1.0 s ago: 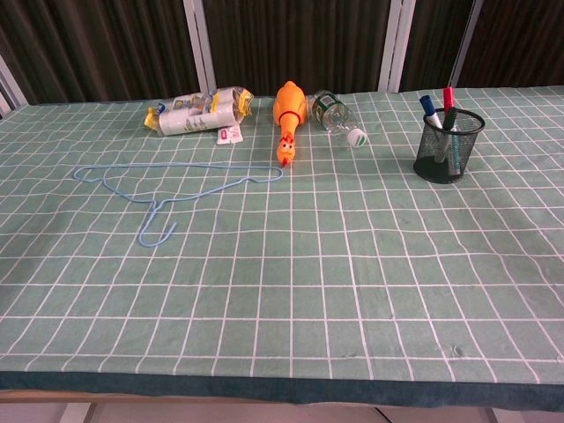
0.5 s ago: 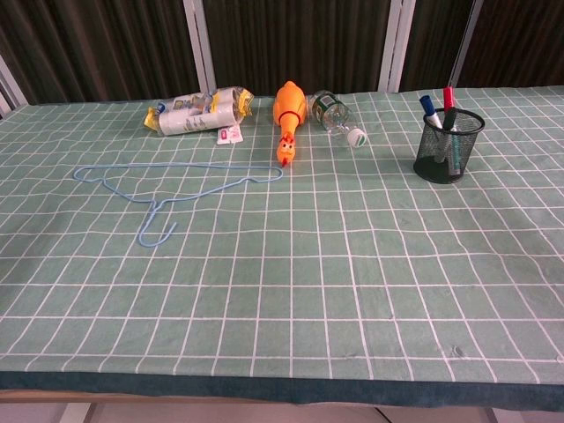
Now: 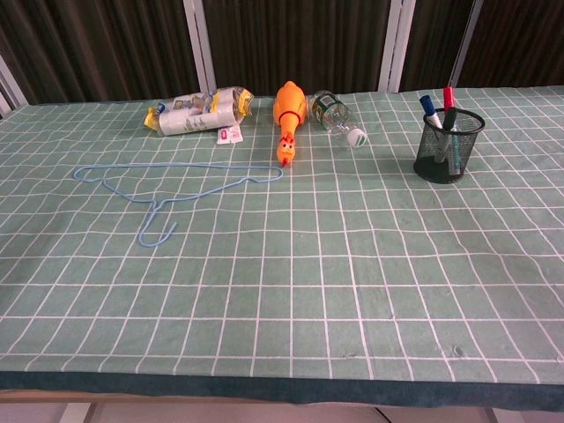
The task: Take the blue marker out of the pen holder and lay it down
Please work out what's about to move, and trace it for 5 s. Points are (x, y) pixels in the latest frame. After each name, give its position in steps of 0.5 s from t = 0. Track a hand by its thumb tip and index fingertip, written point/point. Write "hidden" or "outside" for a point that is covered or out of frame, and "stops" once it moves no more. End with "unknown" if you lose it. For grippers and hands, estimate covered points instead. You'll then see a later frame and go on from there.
blue-capped white marker: (437, 129) (437, 129) (437, 129) (437, 129) (437, 129) (437, 129) (437, 129) (437, 127) (436, 120) (418, 86) (393, 65)
five-fingered robot hand: outside (499, 69)/(495, 20) (466, 62)/(468, 43) (443, 82)/(446, 69) (426, 100)/(427, 86) (417, 112)/(418, 99) (419, 116)/(418, 107) (422, 116)/(420, 107) (422, 109)/(419, 99) (410, 74)/(405, 62) (388, 47)/(384, 34)

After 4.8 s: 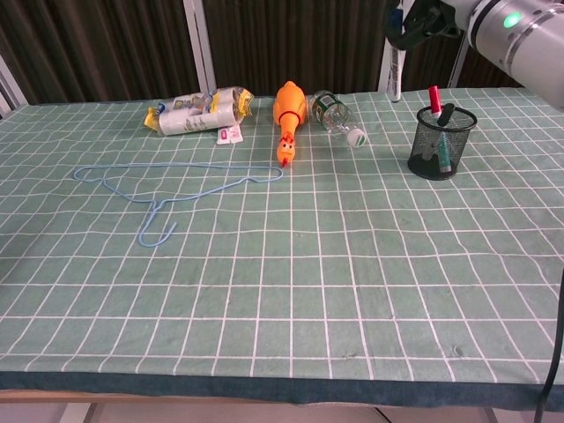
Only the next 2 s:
blue-capped white marker: (396, 56) (389, 78) (437, 171) (450, 199) (449, 211)
five-fingered robot hand: (392, 41)/(389, 28) (381, 56)/(377, 43) (412, 153)/(407, 142) (411, 191)/(407, 177) (423, 217)/(394, 165)

